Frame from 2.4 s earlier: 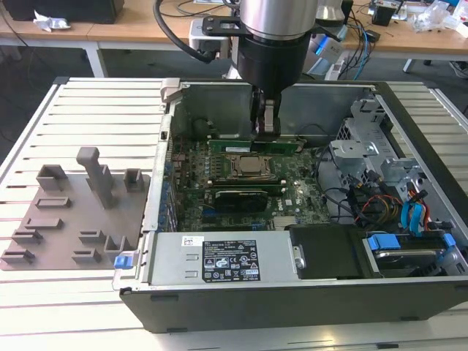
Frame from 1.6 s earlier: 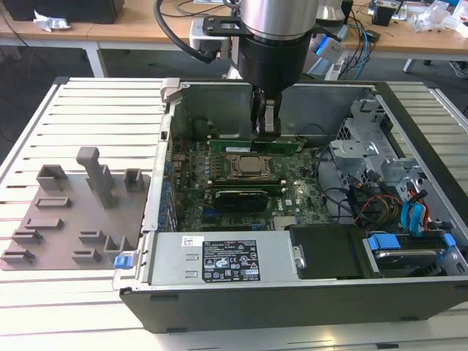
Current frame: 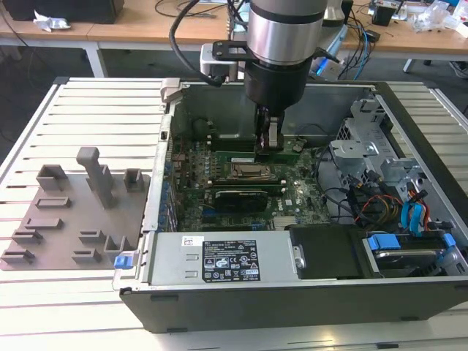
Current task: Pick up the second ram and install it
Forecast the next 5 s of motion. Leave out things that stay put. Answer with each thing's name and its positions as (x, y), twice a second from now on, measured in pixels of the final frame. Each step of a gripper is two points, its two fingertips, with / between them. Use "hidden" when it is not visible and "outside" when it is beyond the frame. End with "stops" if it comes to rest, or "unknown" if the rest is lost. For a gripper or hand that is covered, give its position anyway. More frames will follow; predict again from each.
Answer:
green RAM stick: (257, 158) (258, 161) (259, 164) (260, 166) (261, 170) (261, 173) (260, 173) (259, 173) (258, 173) stops
gripper: (260, 157)/(260, 158) (262, 160)/(263, 162) (263, 162)/(263, 164) (263, 165)/(263, 167) (263, 168)/(263, 170) (263, 171)/(263, 172) (262, 173)/(263, 174) (261, 169)/(261, 171) (260, 165)/(260, 166) (259, 166)/(259, 167) (258, 169)/(258, 170)

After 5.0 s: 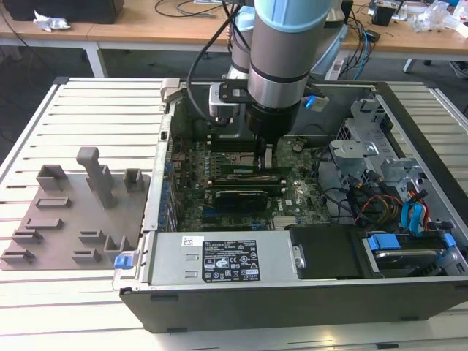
green RAM stick: (255, 172) (252, 174) (250, 175) stops
gripper: (258, 169)/(258, 170) (257, 169)/(258, 171) (254, 173)/(254, 174) (251, 175)/(251, 177) stops

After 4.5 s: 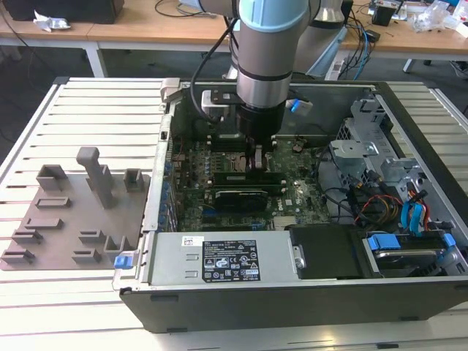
gripper: (250, 176)/(250, 177) (250, 176)/(250, 177) (250, 177)/(250, 178) (250, 177)/(250, 178) (250, 177)/(251, 178) (250, 177)/(251, 178) (250, 178)/(250, 180) (250, 179)/(250, 180) (250, 175)/(251, 179) (252, 159)/(252, 159) (252, 158)/(252, 158)

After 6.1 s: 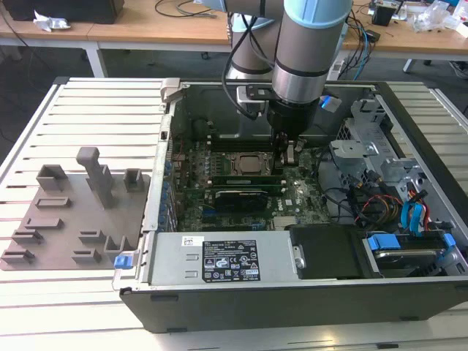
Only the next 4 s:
gripper: (275, 171)/(275, 171) (275, 175)/(275, 175) (269, 169)/(269, 169) (244, 173)/(244, 173) (225, 174)/(225, 174) (221, 176)/(221, 177) (220, 177)/(220, 177) (223, 173)/(223, 173) (236, 171)/(236, 171)

